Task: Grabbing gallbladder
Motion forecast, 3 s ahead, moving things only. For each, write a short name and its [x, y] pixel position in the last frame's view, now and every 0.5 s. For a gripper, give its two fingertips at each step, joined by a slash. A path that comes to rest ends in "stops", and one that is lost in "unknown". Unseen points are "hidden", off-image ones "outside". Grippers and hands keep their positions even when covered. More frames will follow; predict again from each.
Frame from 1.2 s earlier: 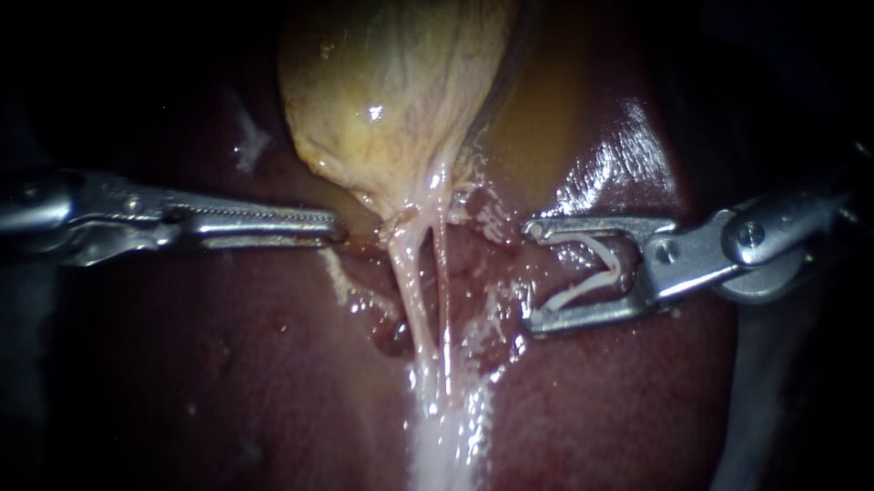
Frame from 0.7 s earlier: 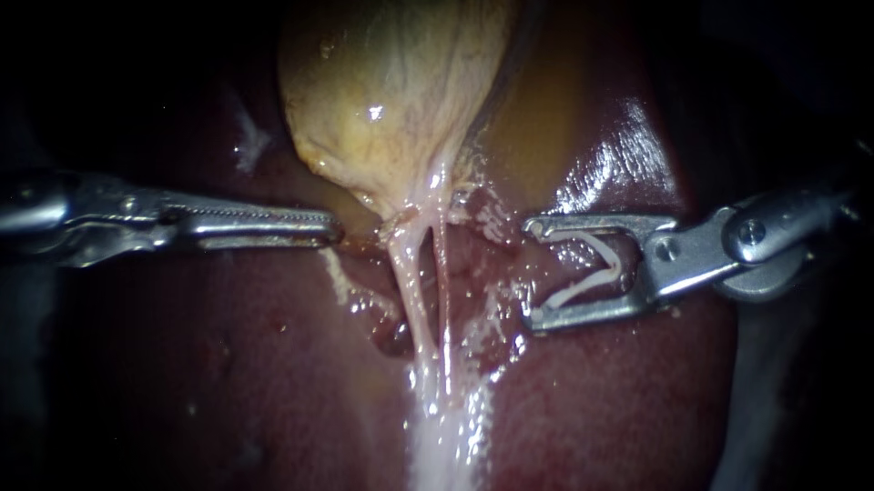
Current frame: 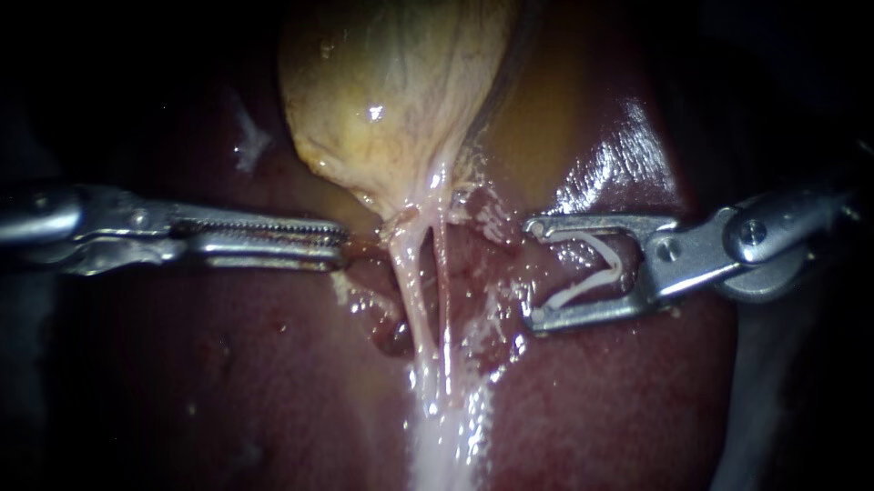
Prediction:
left gripper: [343, 232]/[343, 261] [363, 215]/[365, 276] [385, 201]/[388, 272] [406, 202]/[409, 255] [410, 213]/[411, 226] [392, 213]/[392, 227] [361, 199]/[361, 214]

